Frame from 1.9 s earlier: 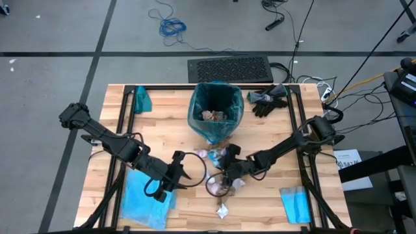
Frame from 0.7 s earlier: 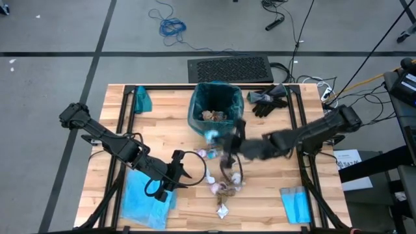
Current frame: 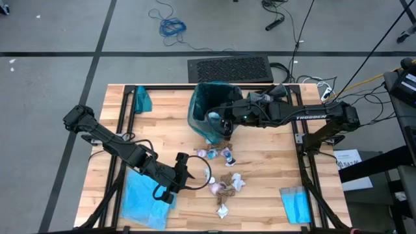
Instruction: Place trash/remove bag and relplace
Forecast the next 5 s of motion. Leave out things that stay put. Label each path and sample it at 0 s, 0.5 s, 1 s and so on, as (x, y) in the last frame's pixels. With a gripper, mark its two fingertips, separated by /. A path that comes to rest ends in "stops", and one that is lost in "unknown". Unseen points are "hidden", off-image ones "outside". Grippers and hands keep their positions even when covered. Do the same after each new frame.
white crumpled tissue: (209, 177) (209, 177) (211, 178) (213, 176) (215, 146) (216, 118) (213, 116) (210, 117) (210, 120) stops
bright blue crumpled paper: (212, 154) (212, 154) (212, 154) (212, 154) (212, 154) (212, 154) (212, 154) (213, 156) (217, 162) (218, 164) (218, 164)
pale blue paper ball: (209, 141) (209, 141) (209, 141) (209, 141) (209, 141) (209, 141) (209, 141) hidden (210, 150) stops
robot's left gripper: (194, 179)/(191, 188) (202, 176)/(200, 183) (205, 169)/(203, 175) (205, 176)/(205, 176) (209, 150)/(209, 150) (210, 108)/(210, 108) (210, 101)/(211, 104) (207, 118)/(207, 124) (207, 114)/(207, 120) (207, 118)/(207, 124) (207, 118)/(207, 124)
robot's right gripper: (212, 118)/(213, 112) (217, 144)/(218, 136) (228, 161)/(229, 154) (232, 164)/(235, 158) (233, 168)/(236, 162) (233, 171)/(236, 165) (233, 171)/(236, 164) (233, 171)/(236, 165) (231, 174)/(233, 168) (230, 174)/(232, 168) (234, 162)/(234, 162)

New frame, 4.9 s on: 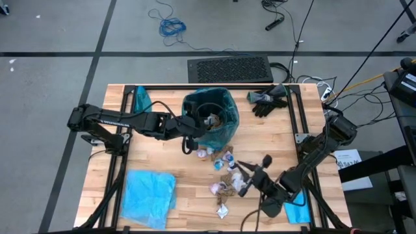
white crumpled tissue: (210, 121) (210, 121) (210, 121) (209, 121) (209, 121) (211, 131) (212, 120) stops
small pink paper ball: (202, 153) (202, 153) (202, 153) (202, 153) (202, 153) hidden (199, 165) (199, 164) (199, 163) (200, 160) (201, 158)
bright blue crumpled paper: (218, 164) (218, 164) (218, 164) (218, 164) (218, 164) (223, 172) (226, 175) stops
pale blue paper ball: (210, 150) (210, 150) (210, 151) (210, 151) (210, 151) hidden (214, 167) stops
lilac crumpled paper: (228, 157) (228, 157) (228, 157) (228, 157) (228, 157) (232, 164) (236, 167) (237, 167) hidden hidden hidden
black and white wrapper: (233, 166) (233, 166) (233, 166) (233, 166) (233, 166) hidden (241, 175) (241, 175) hidden hidden hidden
white crumpled paper: (238, 182) (238, 182) (238, 182) (238, 182) (238, 182) (243, 186) stops
robot's left gripper: (207, 118)/(207, 124) (207, 117)/(207, 123) (206, 115)/(207, 120) (205, 113)/(206, 118) (206, 139)/(205, 145) (204, 140)/(203, 146) (199, 130)/(199, 136) (193, 163)/(192, 169) (197, 164)/(196, 169) (199, 165)/(198, 172) (201, 156)/(200, 163)
robot's right gripper: (236, 161)/(237, 160) (237, 159)/(237, 159) (219, 168)/(219, 168) (225, 136)/(225, 136) (221, 149)/(221, 149) (215, 156)/(215, 156) (211, 143)/(211, 143) (208, 152)/(208, 152) (215, 182)/(216, 173) stops

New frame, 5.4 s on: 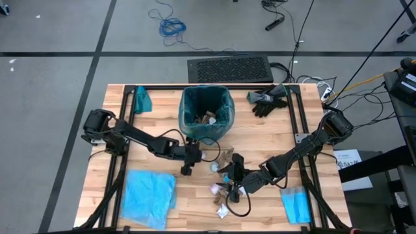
small pink paper ball: (202, 155) (204, 151) (207, 147) (210, 139) (211, 128) (213, 118) stops
lilac crumpled paper: hidden hidden (235, 166) (235, 166) (235, 166) (236, 166) (236, 164) (230, 157) (214, 126) (209, 107) (208, 114)
robot's left gripper: (201, 153)/(200, 160) (205, 165)/(205, 168) (209, 168)/(209, 168) (202, 107)/(202, 107) (201, 99)/(202, 107) (193, 116)/(194, 127) (188, 144)/(186, 155) (182, 146)/(181, 156) (183, 150)/(182, 160) (184, 149)/(183, 160) (193, 155)/(192, 165)
robot's right gripper: (216, 182)/(217, 172) (216, 182)/(217, 172) (221, 185)/(223, 175) (225, 184)/(227, 174) (232, 175)/(235, 166) (237, 171)/(242, 163) (234, 164)/(238, 158) (226, 164)/(226, 164) (215, 120)/(215, 120) (210, 109)/(213, 102) (210, 120)/(213, 111)

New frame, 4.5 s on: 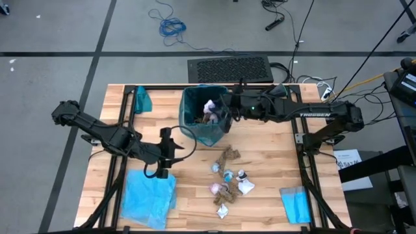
pale blue paper ball: (214, 167) (214, 167) (214, 167) (214, 167) (216, 167) (218, 166) (219, 168) (218, 157) (213, 125) (209, 105) (209, 105)
lilac crumpled paper: (209, 107) (208, 114) (208, 120) (207, 122) (207, 122) (207, 122) (207, 122) (207, 122) hidden hidden (207, 116)
robot's left gripper: (184, 149)/(183, 160) (193, 155)/(192, 165) (204, 164)/(203, 173) (209, 167)/(207, 177) (214, 168)/(212, 176) (218, 163)/(216, 171) (219, 166)/(219, 170) (222, 171)/(221, 172) (214, 123)/(214, 124) (208, 102)/(209, 107) (207, 104)/(208, 110)
robot's right gripper: (210, 109)/(213, 102) (210, 120)/(213, 111) (219, 149)/(220, 140) (237, 158)/(240, 149) (238, 159)/(241, 150) (238, 159)/(241, 150) (244, 170)/(247, 162) (246, 176)/(249, 169) (244, 178)/(247, 171) stops

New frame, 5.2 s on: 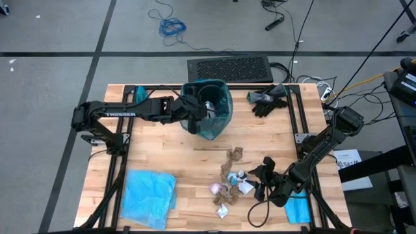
pale blue paper ball: (209, 107) (207, 108) (205, 109) (204, 106) (202, 99) (201, 96) (203, 109) (205, 117) stops
black and white wrapper: (242, 175) (241, 175) (241, 175) (242, 175) (242, 173) (241, 172) (237, 171) (234, 158) (231, 129) (227, 109) (221, 97)
robot's left gripper: (206, 103)/(206, 109) (203, 106)/(203, 111) (202, 108)/(202, 114) (201, 104)/(201, 109) (200, 95)/(200, 101) (201, 93)/(201, 98) (198, 85)/(200, 93) (194, 101)/(194, 109) (186, 120)/(185, 129) (188, 158)/(184, 166) (202, 171)/(198, 179)
robot's right gripper: (245, 180)/(248, 173) (243, 180)/(246, 173) (240, 181)/(243, 173) (240, 176)/(241, 175) (239, 172)/(239, 172) (239, 171)/(239, 171) (238, 171)/(238, 171) (227, 160)/(227, 160) (228, 128)/(228, 128) (223, 107)/(223, 107) (218, 97)/(218, 97)

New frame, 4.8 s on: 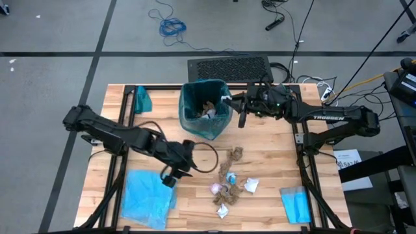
black and white wrapper: (226, 99) (214, 93) (204, 100) (201, 115) stops
pink crumpled paper: (215, 188) (215, 188) (215, 188) (215, 188) (217, 187) (220, 184) (221, 183) (211, 129) (203, 119) (197, 111) (197, 112)
robot's left gripper: (196, 168)/(192, 176) (204, 173)/(200, 181) (205, 174)/(201, 181) (211, 179)/(207, 186) (216, 184)/(212, 190) (217, 185)/(216, 185) (216, 183)/(216, 183) (206, 129)/(206, 129) (198, 103)/(198, 104) (196, 104)/(197, 111) (195, 141)/(193, 148)
robot's right gripper: (223, 99)/(223, 99) (207, 91)/(207, 91) (204, 94)/(207, 86) (207, 95)/(211, 86) (226, 102)/(229, 91) (232, 127)/(235, 117) (244, 142)/(248, 132) (247, 160)/(250, 149) (245, 170)/(249, 160) (246, 176)/(249, 166) (248, 195)/(251, 185)

